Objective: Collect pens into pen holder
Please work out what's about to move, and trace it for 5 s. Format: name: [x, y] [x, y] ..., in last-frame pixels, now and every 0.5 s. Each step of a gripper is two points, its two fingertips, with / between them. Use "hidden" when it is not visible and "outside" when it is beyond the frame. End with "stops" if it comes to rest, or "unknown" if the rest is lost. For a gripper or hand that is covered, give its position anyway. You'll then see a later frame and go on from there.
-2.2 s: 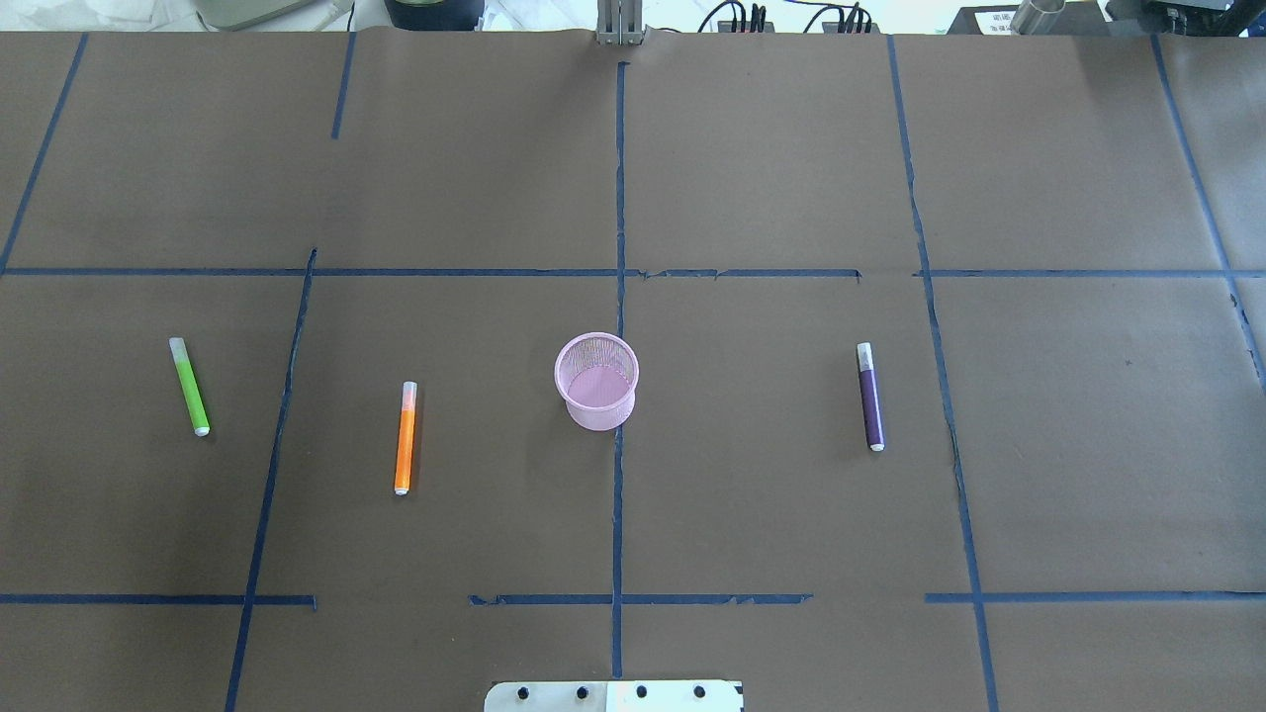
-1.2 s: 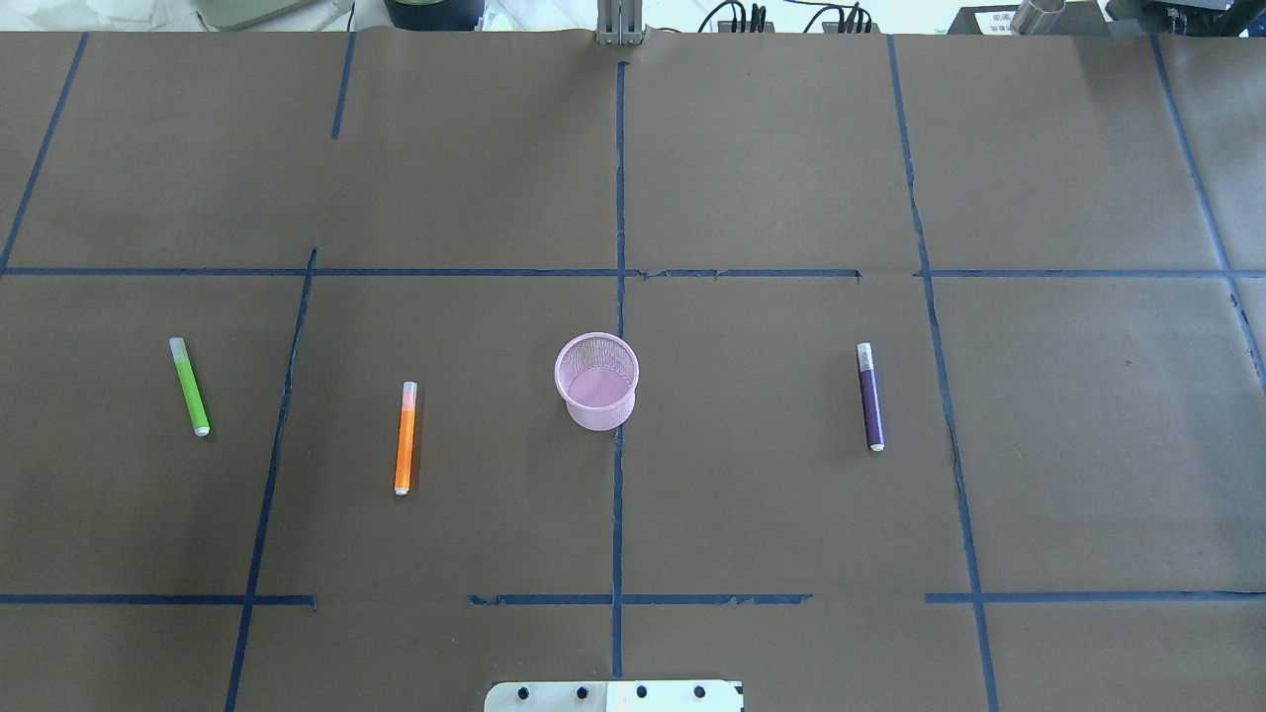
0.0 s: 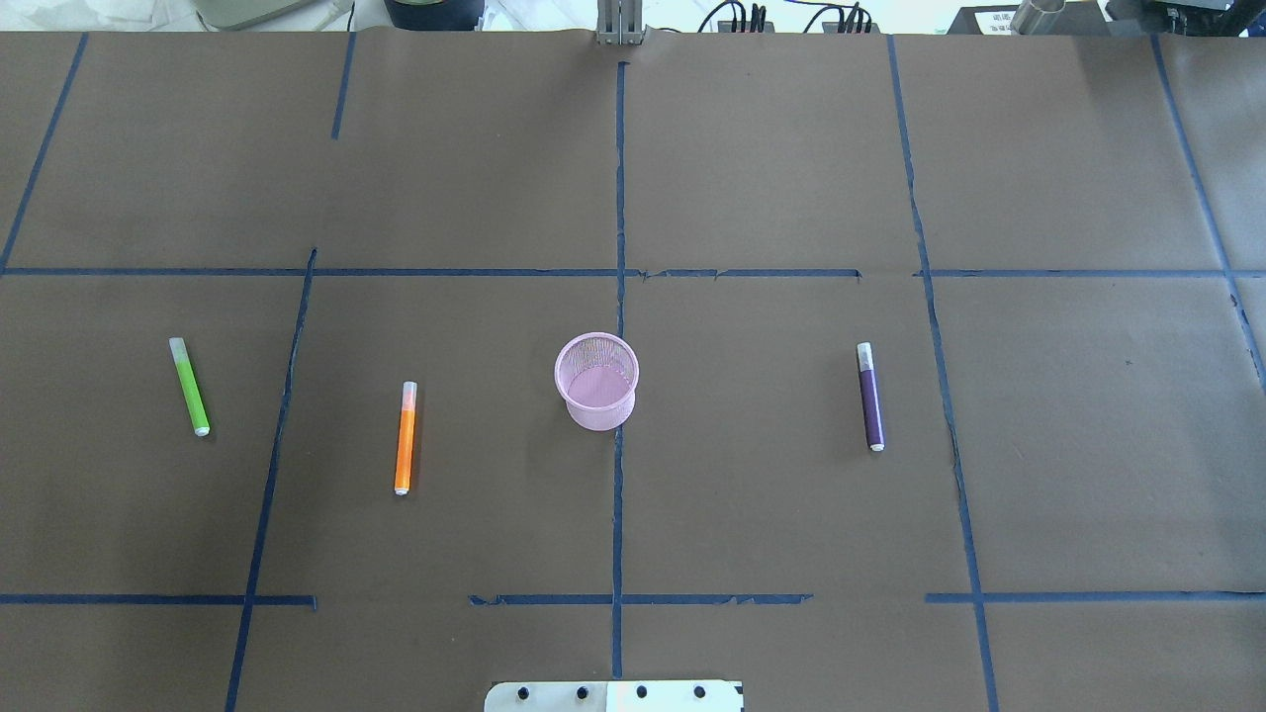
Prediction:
green marker pen: [190, 386] [190, 386] [190, 386] [190, 386] [190, 386] [188, 389] [227, 380] [338, 350] [585, 289] [604, 308] [600, 339]
robot's left gripper: outside outside [57, 379]/[136, 369] [128, 368]/[199, 355] [160, 366]/[205, 358] [180, 367]/[194, 365] [218, 347]/[231, 345] [437, 312]/[450, 313] [586, 255]/[601, 258] [597, 279]/[612, 283] [588, 292]/[603, 295]

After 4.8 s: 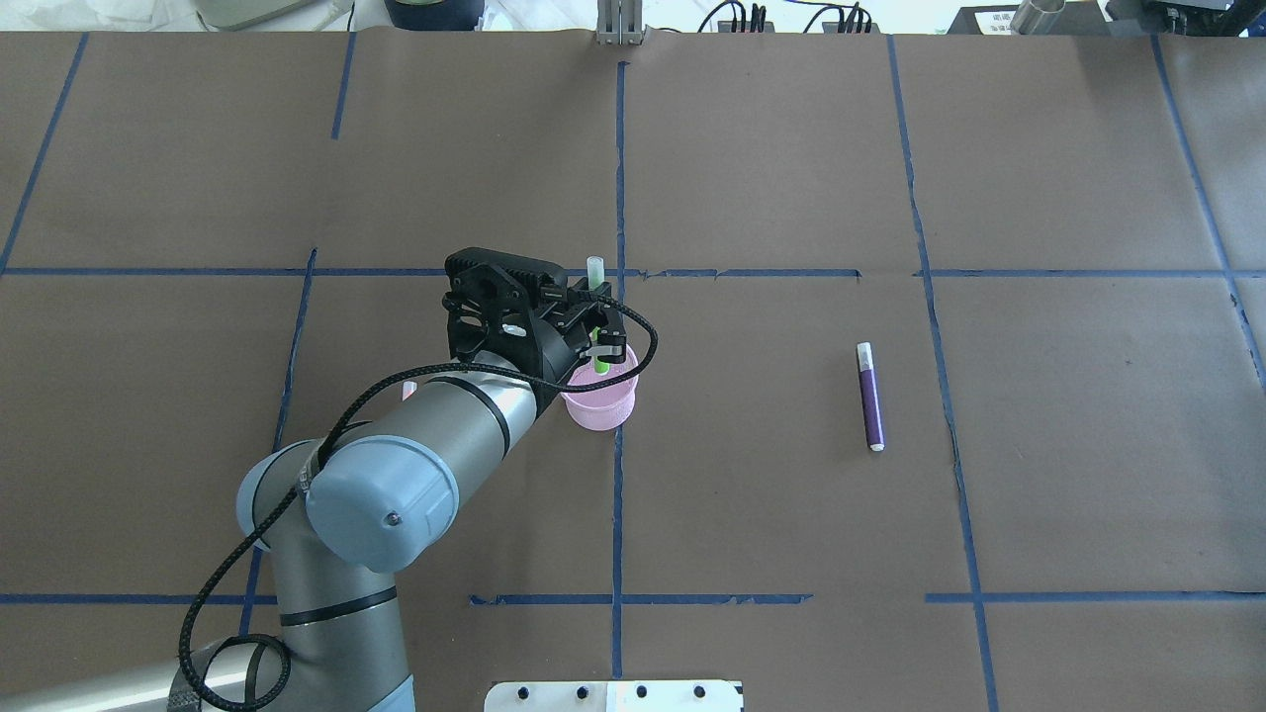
green marker pen: [597, 316] [603, 368] [609, 381] [600, 373] stops
robot's left gripper: [591, 288]/[606, 291] [573, 290]/[617, 300] [547, 273]/[615, 296] [430, 264]/[498, 288] [389, 266]/[457, 290] stops
robot's right gripper: outside outside outside outside outside outside outside outside outside [1208, 288]/[1218, 282] [1087, 241]/[1097, 236]

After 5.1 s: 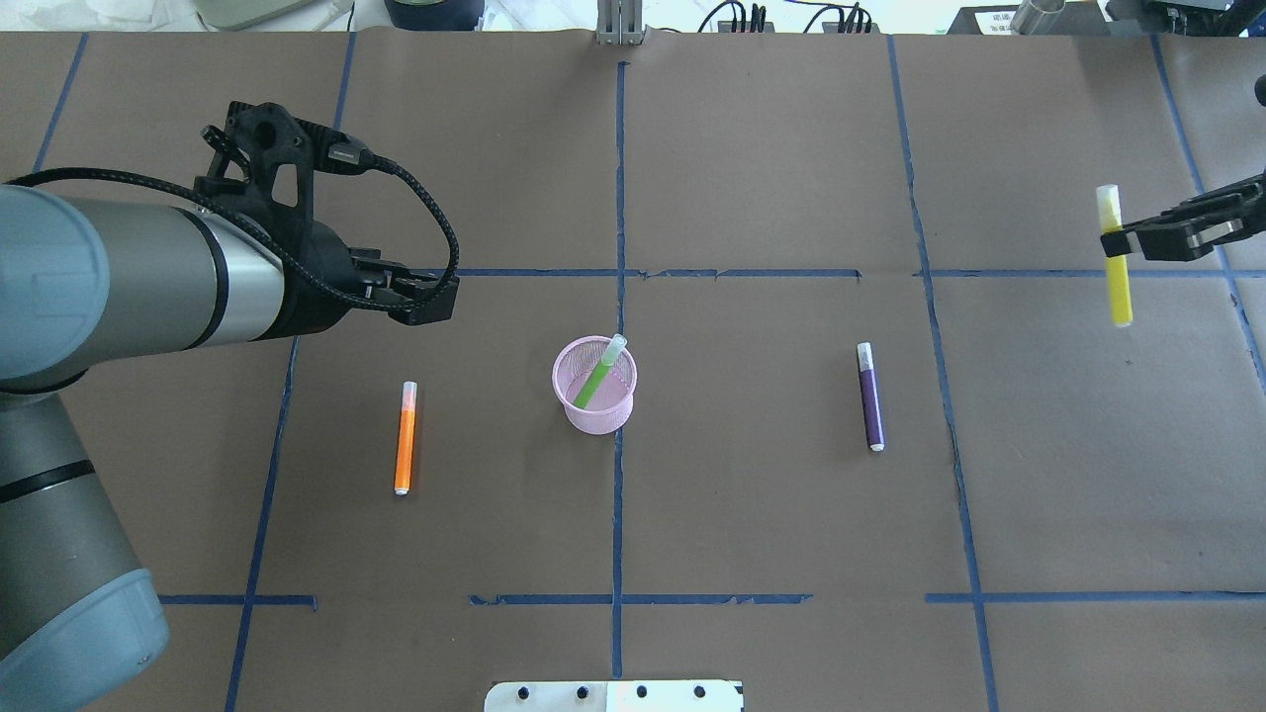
yellow marker pen: [1114, 255] [925, 259] [701, 314] [632, 328] [609, 348] [590, 372] [576, 380] stops
robot's left gripper: [382, 263]/[454, 288] [383, 264]/[456, 290] [383, 264]/[457, 290] [382, 265]/[458, 292] [382, 265]/[459, 292] [383, 268]/[460, 295] [362, 306]/[433, 330] [347, 380]/[412, 396] [368, 398]/[426, 407] [378, 402]/[435, 403] [387, 399]/[438, 399]
robot's right gripper: [1043, 234]/[1053, 229] [874, 244]/[885, 240] [692, 310]/[705, 305] [623, 318]/[637, 314] [613, 329]/[628, 325] [586, 335]/[618, 326] [589, 320]/[668, 297] [692, 300]/[760, 281] [796, 266]/[857, 252] [825, 270]/[884, 258] [830, 273]/[889, 261]

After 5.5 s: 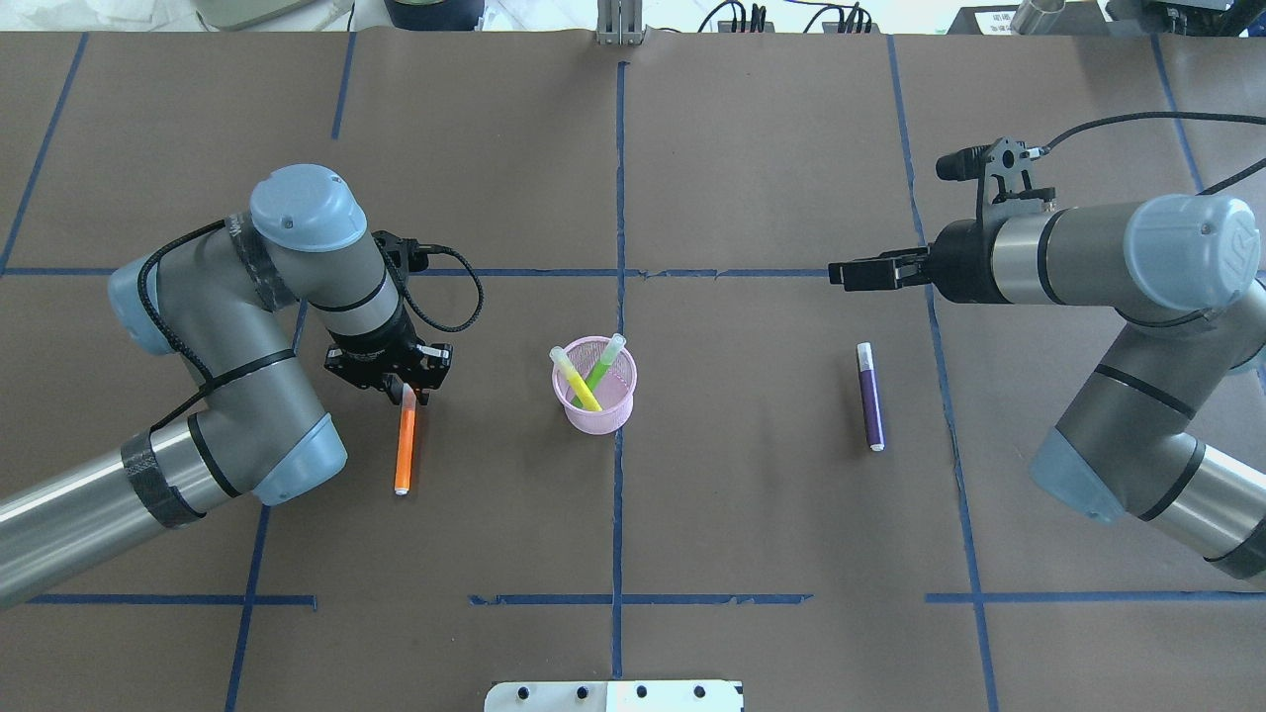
orange marker pen: [405, 437] [424, 408] [450, 366] [513, 321] [588, 297] [589, 312] [589, 331] [586, 358] [582, 382] stops
robot's left gripper: [406, 401]/[418, 402] [410, 393]/[422, 393] [448, 317]/[461, 318] [516, 237]/[531, 238] [580, 248]/[594, 249] [571, 274]/[584, 276] [574, 295]/[588, 297] [564, 299]/[609, 306] [530, 295]/[586, 311] [420, 301]/[476, 316] [280, 346]/[345, 366]
robot's right gripper: [831, 273]/[889, 260] [831, 271]/[890, 258] [832, 265]/[890, 252] [835, 260]/[894, 248] [839, 261]/[898, 249] [841, 262]/[900, 251] [841, 264]/[900, 252] [844, 266]/[903, 254] [843, 289]/[904, 280] [830, 334]/[901, 331] [822, 363]/[893, 359]

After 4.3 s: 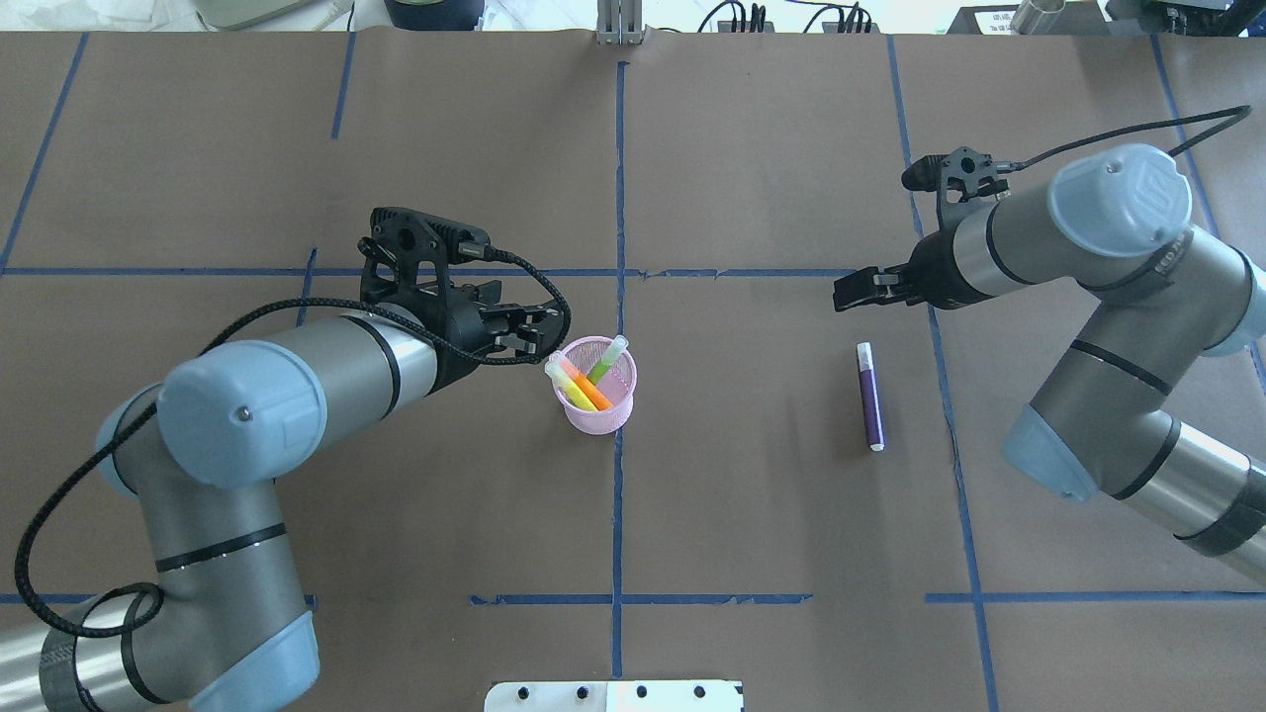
purple marker pen: [870, 396] [870, 396] [870, 396] [870, 396] [870, 396] [870, 396] [874, 389] [850, 370] [765, 368] [676, 369] [651, 366]
robot's left gripper: [482, 291]/[538, 308] [338, 328]/[398, 346] [248, 357]/[315, 377] [231, 371]/[297, 393] [230, 371]/[297, 393] [229, 371]/[297, 393] [229, 371]/[297, 394] [229, 371]/[297, 394] [231, 371]/[300, 393] stops
robot's right gripper: [835, 311]/[901, 306] [827, 360]/[898, 356] [822, 364]/[889, 361] [834, 378]/[894, 374] [846, 388]/[880, 386] [848, 392]/[878, 390] [862, 381]/[874, 380] [842, 360]/[856, 359] [759, 350]/[773, 347] [652, 358]/[668, 353] [614, 333]/[630, 330]

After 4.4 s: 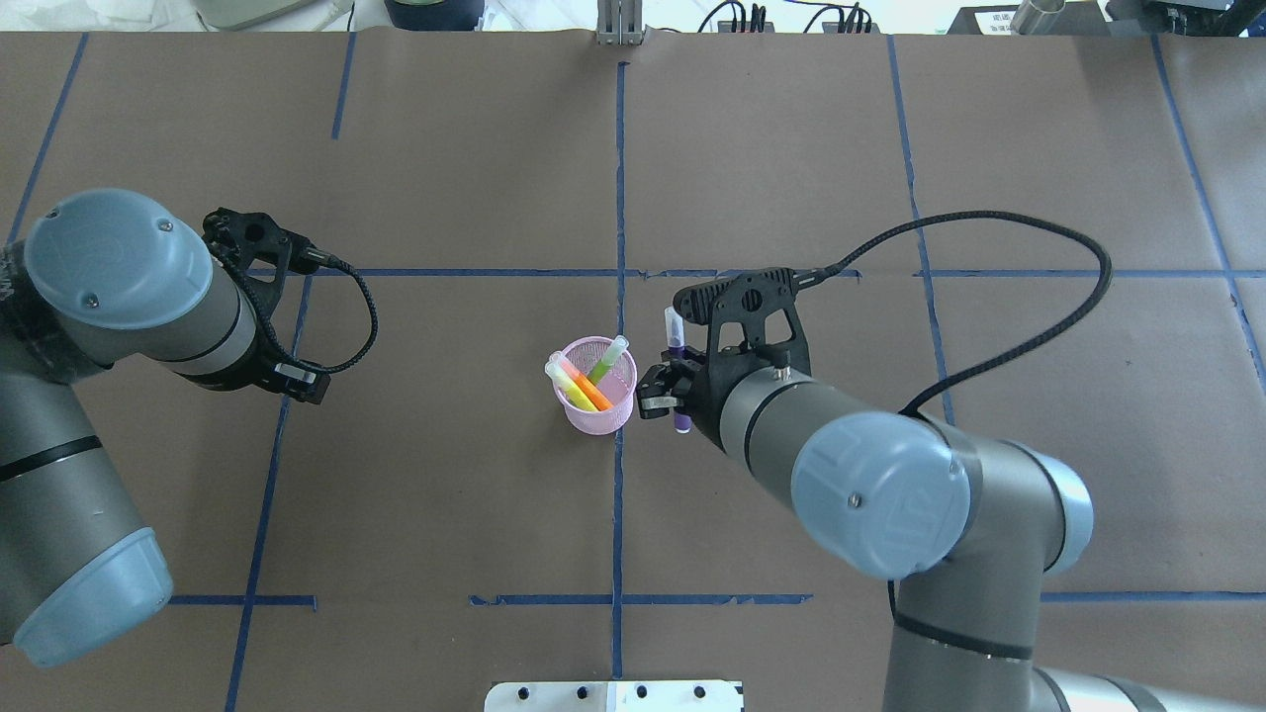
purple marker pen: [678, 370] [653, 367] [628, 363] [603, 360] [599, 365] [596, 370] stops
robot's left gripper: [236, 369]/[304, 392] [239, 368]/[307, 391] [238, 367]/[307, 390] [237, 366]/[308, 391] [234, 365]/[304, 390] [176, 343]/[242, 378] [30, 300]/[107, 331] outside outside outside outside
robot's right gripper: [659, 359]/[674, 355] [619, 334]/[636, 331] [597, 334]/[613, 331] [591, 338]/[621, 333] [572, 346]/[645, 332] [674, 341]/[741, 326] [871, 294]/[934, 284] [1118, 269]/[1183, 256] outside outside outside

